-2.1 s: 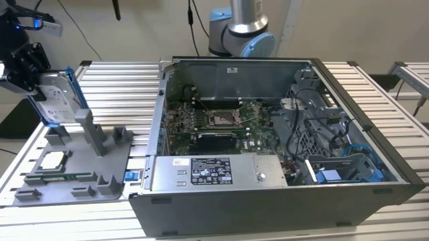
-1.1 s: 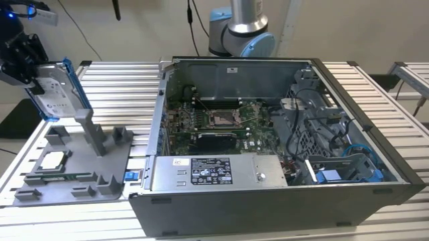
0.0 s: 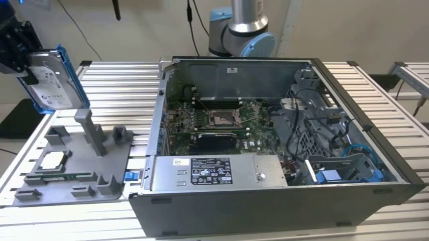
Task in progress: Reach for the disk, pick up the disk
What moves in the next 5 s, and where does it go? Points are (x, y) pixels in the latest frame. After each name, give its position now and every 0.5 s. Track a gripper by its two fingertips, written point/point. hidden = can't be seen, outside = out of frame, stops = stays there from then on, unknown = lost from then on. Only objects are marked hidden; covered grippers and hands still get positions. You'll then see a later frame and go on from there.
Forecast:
hard disk in blue caddy: (51, 82) (49, 77) (45, 69) (40, 58) (38, 54) (36, 53) (34, 52) (31, 46) (29, 41) (26, 36) (24, 32)
gripper: (38, 81)/(38, 81) (35, 76)/(35, 76) (30, 67)/(30, 67) (24, 58)/(24, 58) (20, 52)/(20, 52) (20, 52)/(20, 52) (18, 51)/(18, 51) (14, 46)/(14, 46) (10, 39)/(10, 39) (6, 34)/(6, 34) (3, 29)/(3, 29)

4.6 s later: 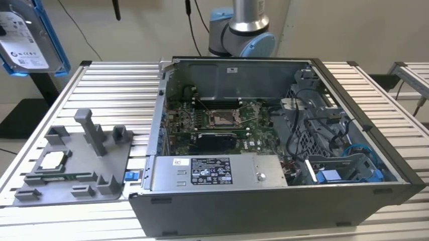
hard disk in blue caddy: (25, 35) (24, 32) (22, 29) (21, 25) (23, 25) (25, 25) (27, 25) (31, 25) (37, 25) (43, 25) (49, 25)
gripper: (6, 33)/(6, 33) (2, 27)/(2, 27) outside outside outside (2, 22)/(2, 22) (6, 22)/(6, 22) (12, 22)/(12, 22) (19, 22)/(19, 22) (25, 22)/(25, 22) (32, 22)/(32, 22)

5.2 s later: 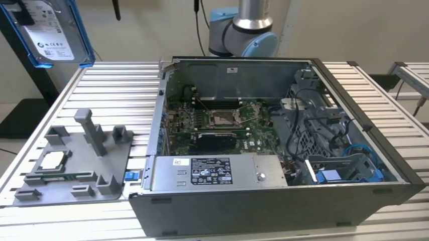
hard disk in blue caddy: (51, 25) (57, 25) (63, 25) (69, 25) (75, 25) (82, 25) (87, 25) (93, 25) (98, 25) (104, 25) (111, 25)
gripper: (34, 22)/(34, 22) (41, 22)/(41, 22) (47, 23)/(47, 23) (53, 23)/(53, 23) (59, 23)/(59, 23) (65, 23)/(65, 23) (71, 23)/(71, 23) (77, 23)/(77, 23) (83, 23)/(83, 23) (89, 23)/(89, 23) (95, 23)/(95, 23)

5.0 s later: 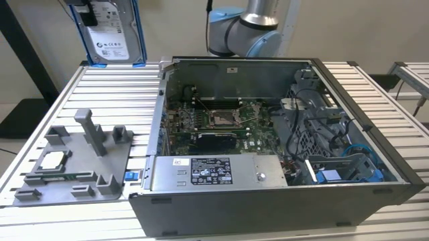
hard disk in blue caddy: (111, 25) (119, 25) (127, 25) (135, 25) (143, 25) (152, 25) (161, 25) (170, 25) (178, 25) (188, 25) (197, 25)
gripper: (95, 23)/(95, 23) (104, 23)/(104, 23) (112, 23)/(112, 23) (120, 23)/(120, 23) (129, 23)/(129, 23) (138, 23)/(138, 23) (147, 23)/(147, 23) (156, 23)/(156, 23) (164, 23)/(164, 23) (173, 24)/(173, 24) (184, 24)/(184, 24)

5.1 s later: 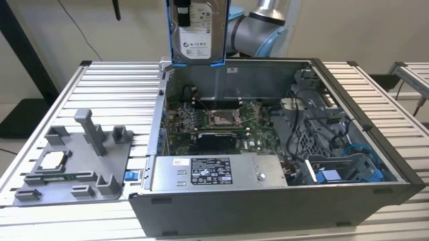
hard disk in blue caddy: (199, 25) (209, 25) (219, 25) (229, 25) (240, 25) (251, 25) (263, 25) (275, 25) (286, 25) (296, 25) (305, 25)
gripper: (186, 24)/(186, 24) (195, 24)/(195, 24) (205, 24)/(205, 24) (216, 24)/(216, 24) (227, 24)/(227, 24) (239, 24)/(239, 24) (251, 24)/(251, 24) (262, 24)/(262, 24) (274, 25)/(274, 25) (284, 25)/(284, 25) (294, 25)/(294, 25)

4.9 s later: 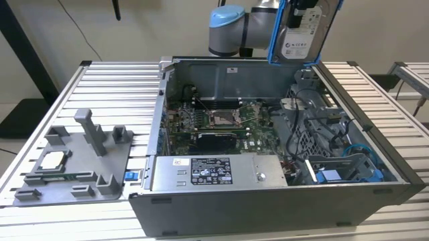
hard disk in blue caddy: (304, 25) (310, 25) (315, 25) (316, 25) (316, 25) (316, 25) (318, 27) (321, 30) (325, 33) (330, 37) (335, 42)
gripper: (292, 25)/(292, 25) (300, 25)/(300, 25) (304, 25)/(304, 25) (305, 25)/(305, 25) (305, 25)/(305, 25) (305, 25)/(305, 25) (306, 26)/(306, 26) (309, 29)/(309, 29) (311, 33)/(311, 33) (315, 37)/(315, 37) (319, 43)/(319, 43)

